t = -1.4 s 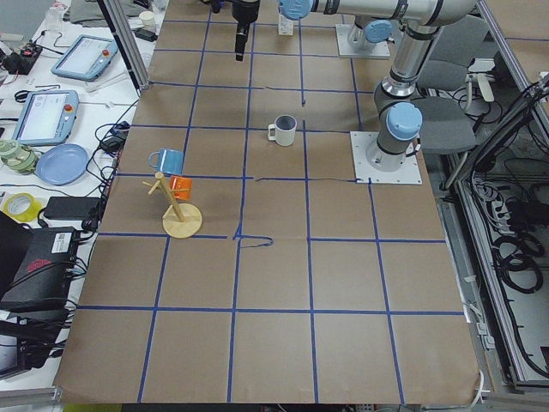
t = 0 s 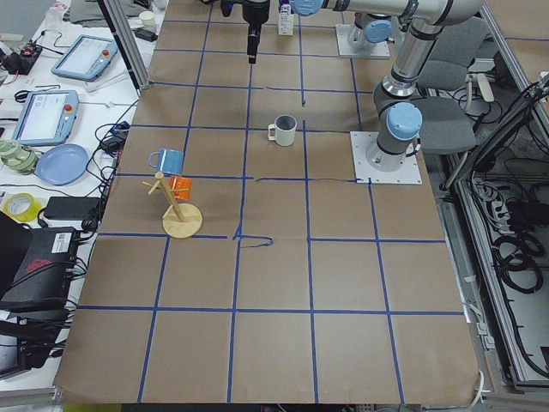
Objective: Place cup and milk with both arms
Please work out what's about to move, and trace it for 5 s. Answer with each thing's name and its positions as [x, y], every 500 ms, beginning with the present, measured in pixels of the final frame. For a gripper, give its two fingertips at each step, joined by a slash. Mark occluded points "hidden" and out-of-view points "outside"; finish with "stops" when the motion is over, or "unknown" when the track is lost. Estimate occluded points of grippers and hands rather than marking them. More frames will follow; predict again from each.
white mug: [284, 130] [284, 130] [284, 130] [284, 130] [282, 128] [274, 120] [266, 111] [254, 100] [239, 88] [225, 76] [223, 78]
right gripper: [252, 64]/[252, 54] [257, 78]/[257, 68] [262, 92]/[261, 81] [271, 116]/[270, 104] [280, 138]/[279, 126] [275, 129]/[274, 118] [270, 119]/[268, 110] [258, 108]/[256, 99] [244, 96]/[242, 87] [229, 83]/[228, 75] [228, 84]/[226, 76]

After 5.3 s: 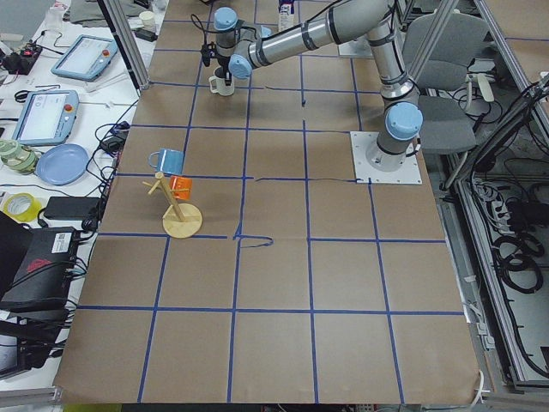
milk carton: [286, 15] hidden hidden hidden [286, 15] [286, 15] [286, 15] [284, 12] [270, 10] [246, 9] [232, 30]
left gripper: outside outside outside outside [286, 8]/[286, 2] [286, 8]/[286, 2] [286, 8]/[286, 3] [284, 5]/[284, 1] outside outside [228, 27]/[228, 21]
right gripper: [228, 86]/[226, 77] [230, 88]/[229, 78] [232, 90]/[232, 79] [241, 80]/[241, 70] [250, 71]/[250, 60] [251, 67]/[252, 57] stops

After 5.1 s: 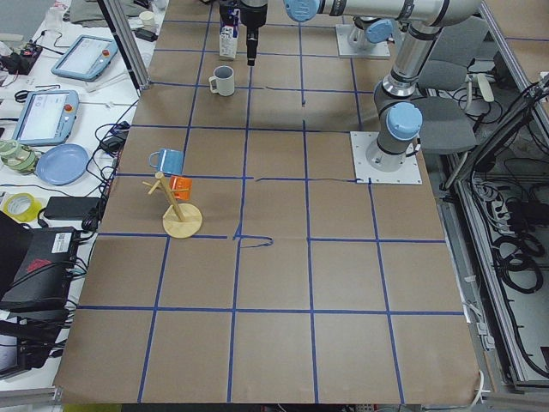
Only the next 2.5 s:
milk carton: [228, 38] [228, 45] [228, 53] stops
left gripper: [228, 27]/[228, 21] [228, 35]/[228, 28] [228, 44]/[228, 35] [227, 49]/[228, 39] outside outside

